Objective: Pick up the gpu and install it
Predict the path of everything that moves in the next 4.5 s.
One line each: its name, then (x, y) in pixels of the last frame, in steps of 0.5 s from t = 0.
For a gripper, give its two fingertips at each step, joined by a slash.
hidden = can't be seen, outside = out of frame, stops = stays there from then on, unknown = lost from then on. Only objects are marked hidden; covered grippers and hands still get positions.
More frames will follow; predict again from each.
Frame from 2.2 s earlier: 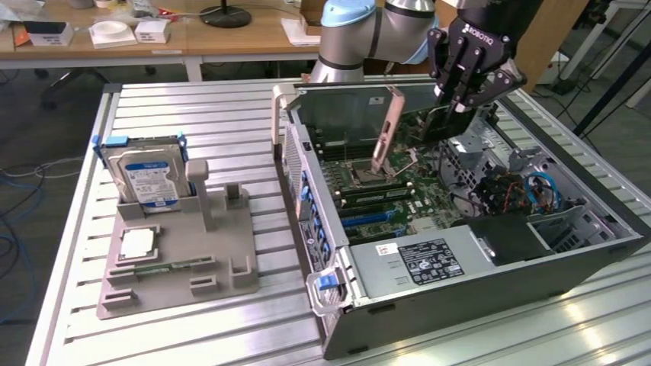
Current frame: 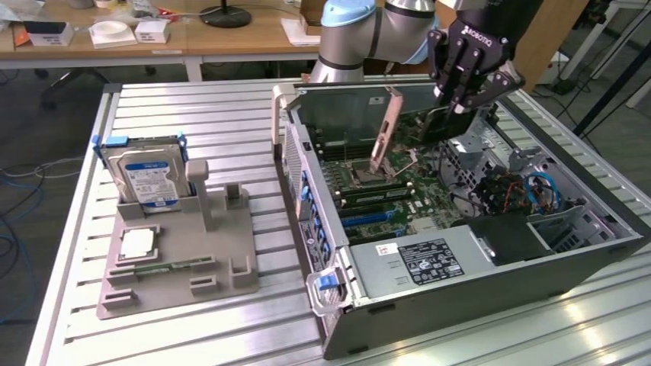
green graphics card with black fan: (427, 122) (425, 126) (422, 129) (420, 132) (418, 135) (416, 139) (415, 143) (413, 147) (416, 148) (418, 149)
gripper: (438, 118)/(446, 126) (436, 122)/(443, 129) (434, 126)/(441, 133) (433, 130)/(438, 137) (433, 131)/(437, 138) (432, 133)/(437, 141) (430, 138)/(434, 146) (428, 143)/(433, 150) (429, 144)/(433, 152) (433, 144)/(438, 152)

